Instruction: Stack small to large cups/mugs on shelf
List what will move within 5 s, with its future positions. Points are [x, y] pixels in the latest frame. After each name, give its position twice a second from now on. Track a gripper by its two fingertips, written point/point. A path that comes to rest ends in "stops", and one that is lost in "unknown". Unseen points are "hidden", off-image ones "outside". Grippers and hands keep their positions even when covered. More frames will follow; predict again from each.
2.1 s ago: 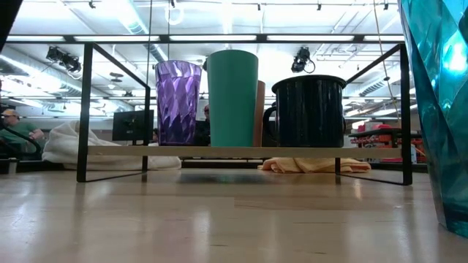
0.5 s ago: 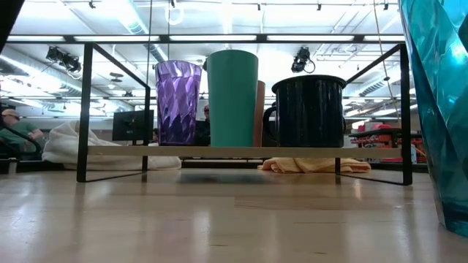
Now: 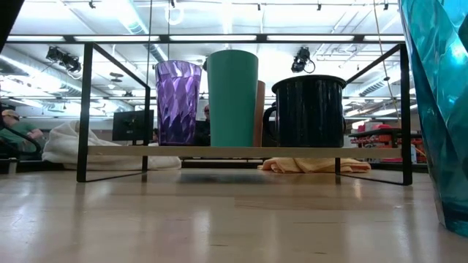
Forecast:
teal faceted plastic tumbler: [459, 108] [459, 108] [459, 108] [460, 108] [458, 108] [450, 108] [438, 75] [388, 30] [260, 4] [197, 4] [162, 19]
left gripper: outside outside outside outside outside [439, 6]/[418, 10] outside outside outside outside [160, 7]/[158, 10]

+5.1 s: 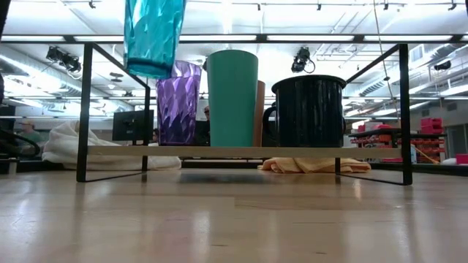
teal faceted plastic tumbler: [155, 23] [157, 36] [159, 48] [161, 60] [165, 66] [161, 69] [161, 73] [164, 80] [165, 84] [163, 84] [160, 84]
left gripper: [160, 7]/[158, 10] [162, 21]/[159, 24] [164, 36]/[161, 37] [165, 50]/[162, 51] [167, 56]/[164, 56] [159, 56]/[157, 57] [159, 59]/[157, 59] [161, 64]/[158, 64] [162, 66]/[159, 66] [158, 65]/[156, 65] [155, 64]/[153, 64]

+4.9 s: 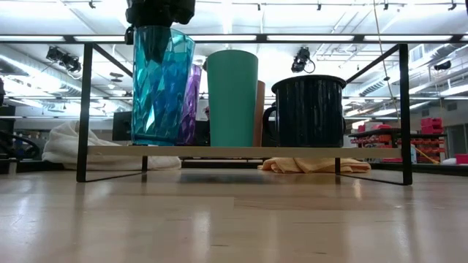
left gripper: [156, 64]/[154, 64] [152, 64]/[150, 64] [158, 60]/[150, 59] [164, 56]/[151, 55] [170, 52]/[151, 50] outside outside outside outside outside outside

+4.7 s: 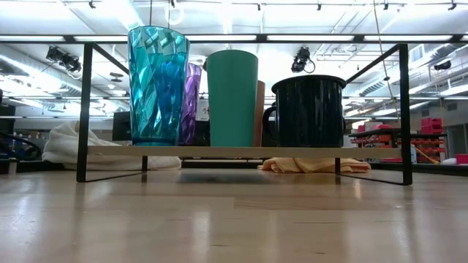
left gripper: outside outside outside outside [102, 9]/[106, 18] [103, 23]/[106, 30] [105, 27]/[108, 32] [112, 24]/[113, 28] [116, 29]/[118, 33] [116, 31]/[118, 37] [115, 34]/[118, 40]
right gripper: outside outside outside outside [362, 9]/[353, 23] [358, 29]/[352, 39] [355, 42]/[351, 49] stops

